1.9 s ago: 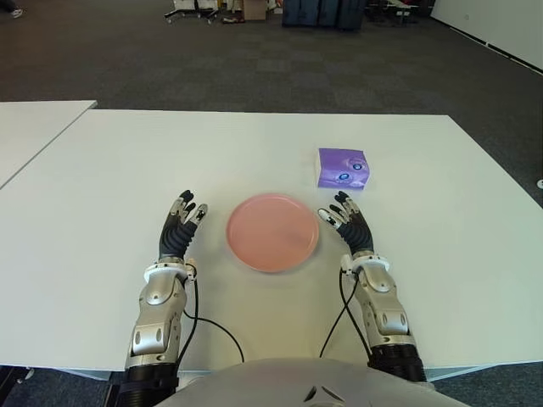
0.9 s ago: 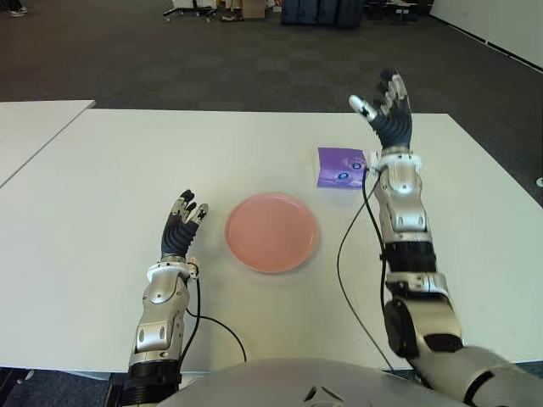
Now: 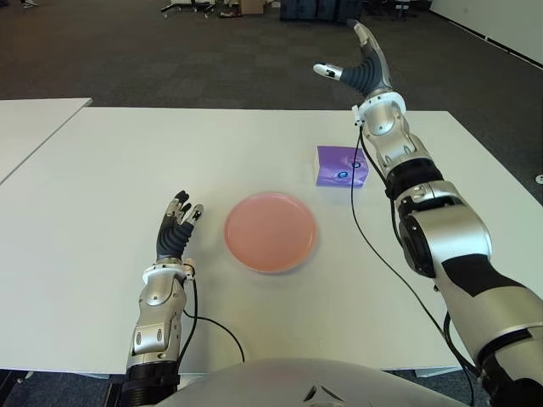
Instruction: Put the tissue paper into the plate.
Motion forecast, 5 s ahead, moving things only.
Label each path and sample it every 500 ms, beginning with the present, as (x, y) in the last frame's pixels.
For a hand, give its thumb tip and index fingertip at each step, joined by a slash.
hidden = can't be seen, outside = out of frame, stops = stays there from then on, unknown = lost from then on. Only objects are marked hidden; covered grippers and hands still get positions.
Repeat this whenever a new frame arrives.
left robot hand: (200, 206)/(176, 199) (196, 209)/(172, 203) (196, 209)/(172, 203) (193, 212)/(169, 205) (190, 214)/(166, 207) (186, 215)/(162, 209) (183, 217)/(159, 210) (182, 217)/(159, 211) (181, 218)/(158, 212) stops
right robot hand: (315, 68)/(353, 22) (286, 95)/(310, 47) (284, 124)/(300, 77) (289, 142)/(301, 99) (296, 151)/(308, 112) (304, 159)/(316, 123) (308, 166)/(323, 134) (310, 177)/(325, 147) (309, 185)/(324, 154) (308, 188)/(323, 157) (307, 192)/(318, 159)

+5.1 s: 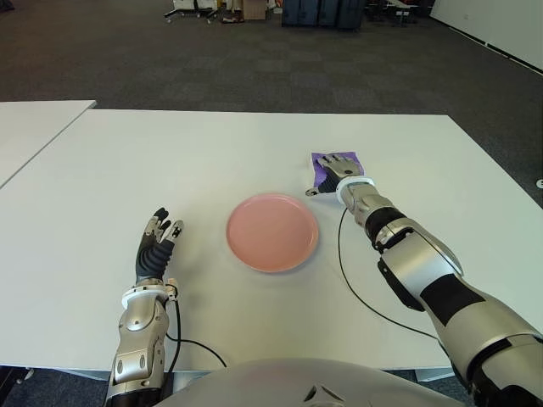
purple tissue pack: (337, 171) (329, 170) (325, 170) stops
right robot hand: (307, 193)/(317, 159) (304, 190)/(310, 154) (306, 184)/(305, 145) (322, 182)/(317, 135) (328, 180)/(323, 132) (309, 152)/(313, 110) (284, 142)/(292, 100) (281, 148)/(287, 104) (284, 150)/(288, 106) (295, 148)/(300, 110) (313, 145)/(323, 109)

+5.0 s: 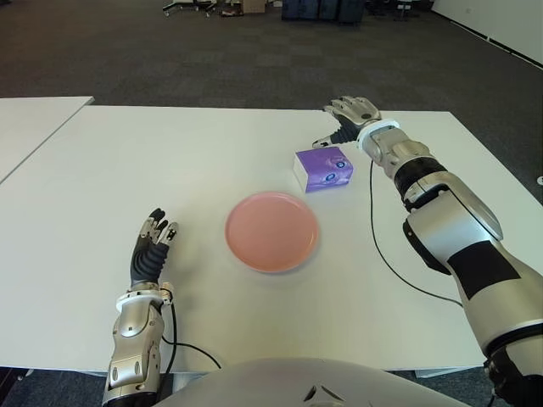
left robot hand: (175, 224)/(152, 218) (174, 225)/(150, 219) (174, 224)/(150, 218) (174, 223)/(150, 217) (172, 224)/(148, 218) (172, 224)/(148, 218) (172, 224)/(148, 218) (172, 224)/(148, 218) (172, 225)/(148, 219) (167, 228)/(142, 222) (164, 231)/(139, 225)
right robot hand: (313, 145)/(323, 109) (319, 151)/(329, 117) (316, 163)/(325, 129) (307, 182)/(313, 150) (305, 184)/(310, 152) (305, 188)/(309, 154) (308, 189)/(312, 155) (311, 190)/(314, 155) (315, 191)/(317, 156) (316, 196)/(317, 162) (317, 200)/(316, 165)

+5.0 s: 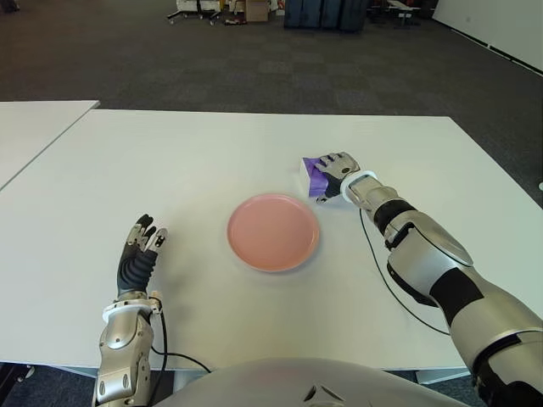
purple tissue pack: (327, 176) (327, 176) (324, 178) (321, 181) (319, 183) (316, 185) (316, 186) (314, 185) (306, 179) (306, 163) (305, 153)
right robot hand: (317, 200)/(316, 165) (318, 202)/(316, 165) (316, 201)/(315, 165) (313, 200)/(315, 165) (311, 199)/(314, 165) (307, 200)/(313, 166) (306, 201)/(313, 167) (303, 199)/(312, 166) (295, 192)/(306, 158) (293, 174)/(312, 141) (292, 163)/(313, 129)

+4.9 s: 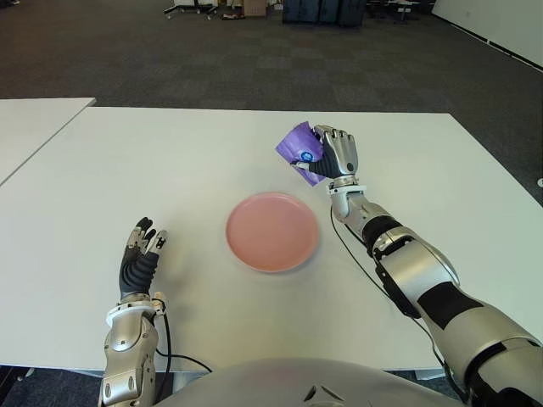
purple tissue pack: (305, 153) (305, 149) (277, 163) (267, 193) (262, 211) (264, 210) (266, 209) (267, 209) (270, 218) (272, 223) (272, 223)
right robot hand: (292, 164)/(314, 130) (290, 159)/(311, 125) (264, 178)/(279, 141) (259, 212)/(260, 175) (257, 232)/(248, 195) (259, 231)/(249, 195) (261, 229)/(251, 194) (261, 228)/(252, 193) (261, 234)/(249, 199) (261, 232)/(239, 197) (263, 229)/(238, 197)

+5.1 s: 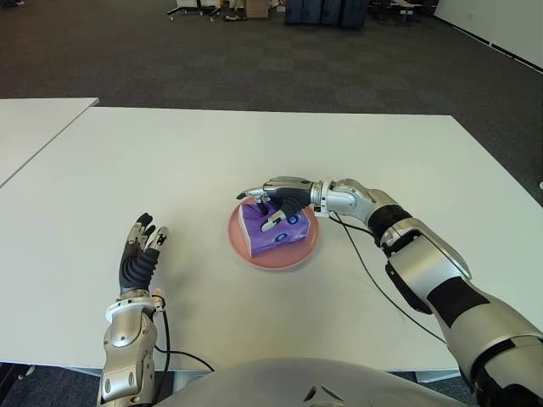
left robot hand: (165, 228)/(139, 223) (165, 227)/(139, 222) (165, 226)/(140, 221) (164, 226)/(140, 220) (162, 226)/(138, 220) (160, 226)/(136, 220) (156, 224)/(131, 218) (153, 219)/(126, 212) (153, 215)/(126, 206) (162, 208)/(136, 197) (183, 200)/(154, 186)
right robot hand: (263, 229)/(238, 197) (268, 183)/(258, 143) (274, 137)/(278, 89) (281, 106)/(298, 53) (292, 132)/(316, 89) (304, 158)/(333, 125) (315, 169)/(349, 141) (322, 173)/(357, 148) (326, 179)/(362, 157) (328, 185)/(363, 164) (328, 188)/(362, 171)

